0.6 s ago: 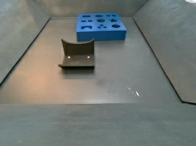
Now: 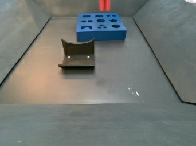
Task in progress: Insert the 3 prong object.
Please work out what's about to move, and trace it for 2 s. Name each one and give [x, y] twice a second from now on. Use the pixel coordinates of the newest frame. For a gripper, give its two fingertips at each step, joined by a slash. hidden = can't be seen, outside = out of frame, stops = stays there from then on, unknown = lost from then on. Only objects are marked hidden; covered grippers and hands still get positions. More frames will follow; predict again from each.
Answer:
red three-prong peg: [105, 0] [106, 10] [104, 14] [103, 19] [102, 23]
robot gripper: outside [99, 8]/[110, 6] [97, 11]/[109, 9] [96, 17]/[107, 15] [96, 21]/[106, 19]

